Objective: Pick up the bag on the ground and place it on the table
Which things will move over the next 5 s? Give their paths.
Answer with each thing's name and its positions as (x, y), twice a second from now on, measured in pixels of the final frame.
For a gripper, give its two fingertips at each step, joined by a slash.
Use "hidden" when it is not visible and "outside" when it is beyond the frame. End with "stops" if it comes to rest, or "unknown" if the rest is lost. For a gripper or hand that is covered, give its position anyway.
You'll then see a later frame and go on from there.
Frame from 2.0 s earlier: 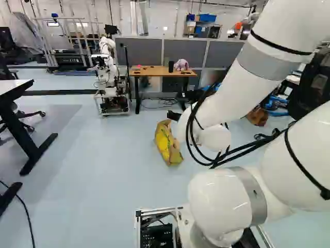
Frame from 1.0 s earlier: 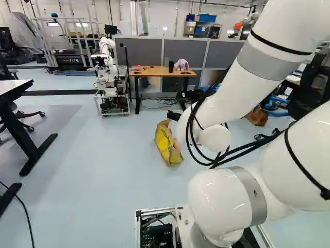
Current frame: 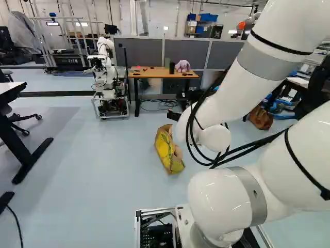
yellow lemon-print bag: (169, 149) (168, 155) (170, 165) (171, 172) (171, 175) stops
robot's right gripper: (171, 112)/(194, 111) (171, 112)/(194, 111) (171, 112)/(194, 111) (171, 112)/(194, 111) (171, 111)/(193, 110) (170, 113)/(191, 112) (169, 117)/(189, 116) (168, 121)/(187, 120) (167, 126)/(186, 126) (167, 134)/(186, 133) (167, 138)/(185, 137)

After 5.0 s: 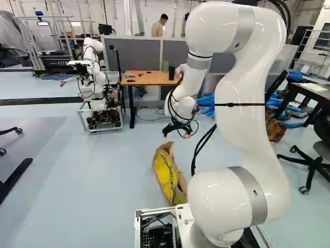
robot's right gripper: (167, 138)/(185, 137) (167, 142)/(184, 140) (167, 147)/(183, 142) (167, 151)/(182, 146) (166, 154)/(182, 149) (166, 157)/(181, 152) (166, 161)/(181, 155) (166, 163)/(180, 158) (165, 166)/(180, 161) (165, 169)/(179, 164) (165, 172)/(179, 167)

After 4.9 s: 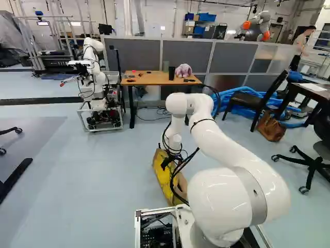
yellow lemon-print bag: (171, 176) (171, 176) (171, 177) (171, 176) (171, 174) (172, 172) (172, 169) (172, 165) (172, 162) (172, 158) (172, 154)
robot's right gripper: (165, 171)/(179, 166) (165, 174)/(179, 169) (168, 174)/(175, 172) (171, 173)/(172, 172) (172, 170)/(172, 170) (172, 167)/(173, 167) (172, 164)/(173, 164) (172, 159)/(173, 159) (172, 156)/(173, 156) (173, 153)/(173, 153) (173, 149)/(173, 148)

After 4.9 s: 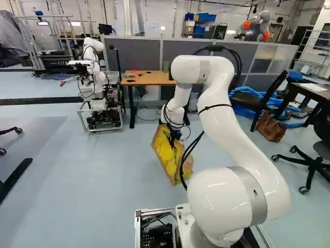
yellow lemon-print bag: (172, 154) (172, 150) (172, 145) (172, 141) (173, 137) (173, 133) (174, 130) (175, 126) (175, 122) (176, 117) (176, 112)
robot's right gripper: (173, 150)/(173, 149) (173, 145)/(173, 145) (173, 141)/(173, 140) (173, 136)/(173, 136) (173, 133)/(173, 132) (173, 129)/(174, 129) (174, 126)/(174, 126) (174, 122)/(175, 122) (175, 118)/(175, 118) (175, 113)/(175, 113) (175, 109)/(176, 109)

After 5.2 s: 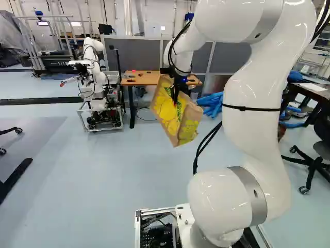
yellow lemon-print bag: (176, 111) (177, 106) (178, 102) (179, 98) (180, 94) (181, 89) (182, 86) stops
robot's right gripper: (175, 107)/(176, 107) (176, 103)/(177, 103) (177, 99)/(177, 99) (177, 95)/(178, 95) (178, 90)/(179, 90) (179, 85)/(179, 85) stops

